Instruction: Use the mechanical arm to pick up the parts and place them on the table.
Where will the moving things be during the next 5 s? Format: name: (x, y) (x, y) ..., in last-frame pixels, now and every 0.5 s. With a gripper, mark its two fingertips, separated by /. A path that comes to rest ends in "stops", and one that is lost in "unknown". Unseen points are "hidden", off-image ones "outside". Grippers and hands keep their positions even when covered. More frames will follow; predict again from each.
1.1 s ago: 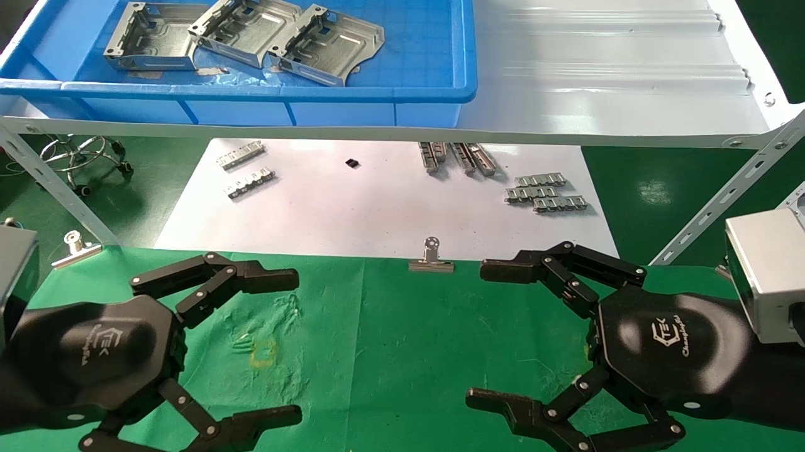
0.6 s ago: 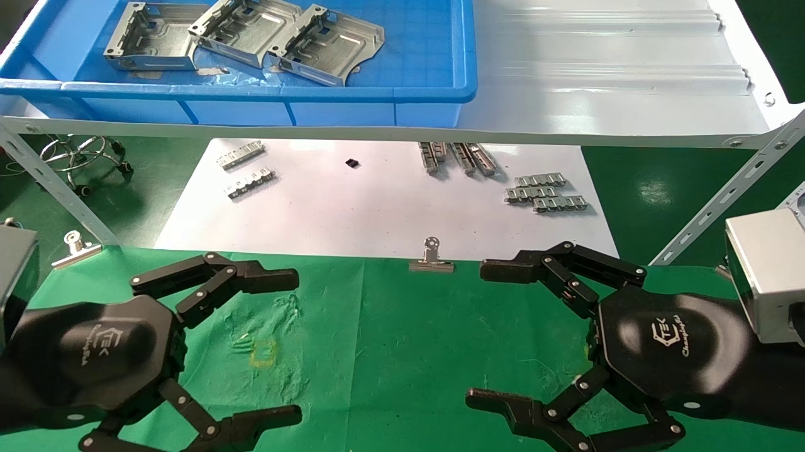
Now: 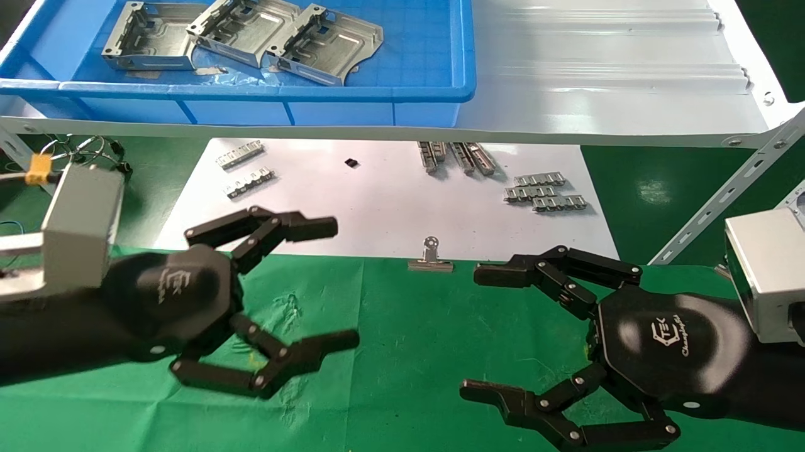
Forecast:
silver metal bracket plate: (327, 45) (327, 45) (327, 45) (327, 45) (325, 46) (323, 46) (321, 45) (320, 43) (316, 43) (309, 10) (321, 44)
silver metal bracket plate: (245, 26) (245, 26) (245, 26) (245, 26) (245, 26) (245, 26) (247, 25) (249, 22) (251, 21) (260, 15) (264, 16)
robot's left gripper: (365, 295)/(343, 210) (377, 113)/(338, 58) (367, 29)/outside (340, 10)/outside (328, 13)/outside (325, 20)/(298, 0) (318, 14)/(306, 5) (324, 5)/outside (319, 3)/outside outside outside
robot's right gripper: (471, 396)/(475, 276) (459, 370)/(463, 292) (452, 342)/(454, 315) (452, 331)/(452, 325) stops

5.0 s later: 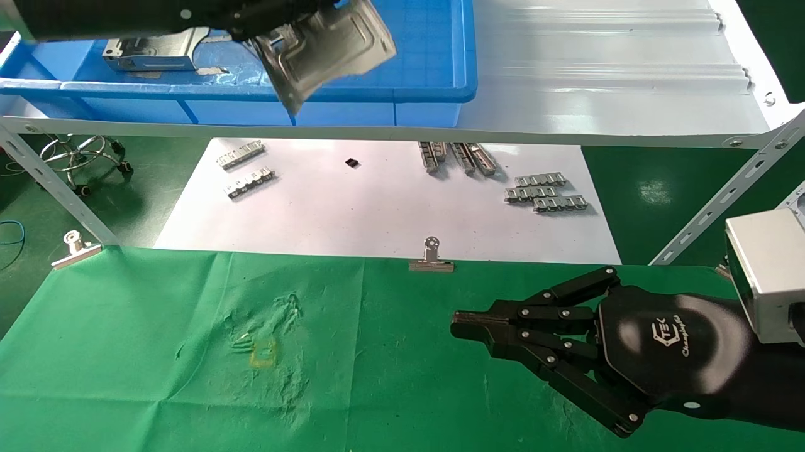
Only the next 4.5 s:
silver metal bracket plate: (321, 44) (289, 157) (269, 271) (254, 363) stops
robot's left gripper: outside (322, 105)/(321, 92) (311, 280)/(312, 269) (292, 328)/(294, 318) (292, 333)/(294, 324) (290, 330)/(291, 318) (300, 339)/(304, 304) (311, 357)/(314, 291) (317, 363)/(315, 282) (315, 370)/(310, 279)
robot's right gripper: (452, 331)/(452, 325) (452, 331)/(452, 325) (452, 331)/(452, 325) (452, 331)/(452, 325) (452, 331)/(452, 325) (452, 331)/(452, 325) (452, 331)/(452, 325) (452, 332)/(453, 323) (453, 348)/(455, 310) (462, 378)/(467, 286)

